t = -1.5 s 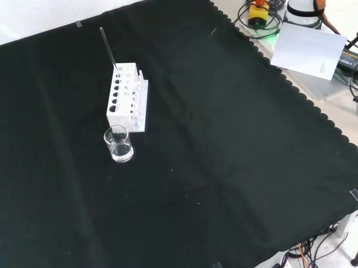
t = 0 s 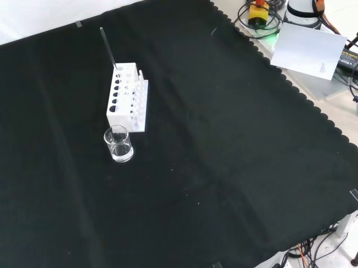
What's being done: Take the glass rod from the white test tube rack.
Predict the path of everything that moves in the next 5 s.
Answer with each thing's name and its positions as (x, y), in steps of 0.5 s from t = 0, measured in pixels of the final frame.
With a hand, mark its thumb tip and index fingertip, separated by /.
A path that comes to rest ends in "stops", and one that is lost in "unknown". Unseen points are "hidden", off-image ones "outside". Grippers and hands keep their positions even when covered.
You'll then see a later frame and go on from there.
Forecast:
white robot hand: outside outside outside outside outside (89, 1)/(110, 2) (89, 9)/(109, 11) (90, 18)/(108, 19) (91, 27)/(109, 28) (89, 32)/(107, 33) (87, 38)/(105, 38)

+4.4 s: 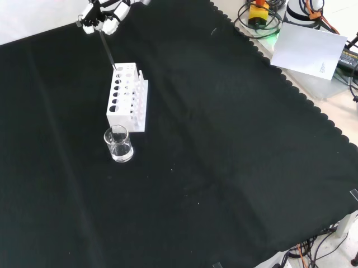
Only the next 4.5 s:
glass rod: (111, 58) (110, 59) (110, 59) (110, 59) (110, 58) (111, 57) (111, 56) (110, 49) (114, 38) (119, 33)
white robot hand: (89, 31)/(107, 31) (87, 37)/(105, 37) (88, 39)/(106, 39) (90, 41)/(108, 41) (94, 41)/(108, 41) (97, 41)/(109, 41) (100, 39)/(109, 38) (98, 27)/(108, 26) (102, 13)/(112, 12) (107, 7)/(117, 6)

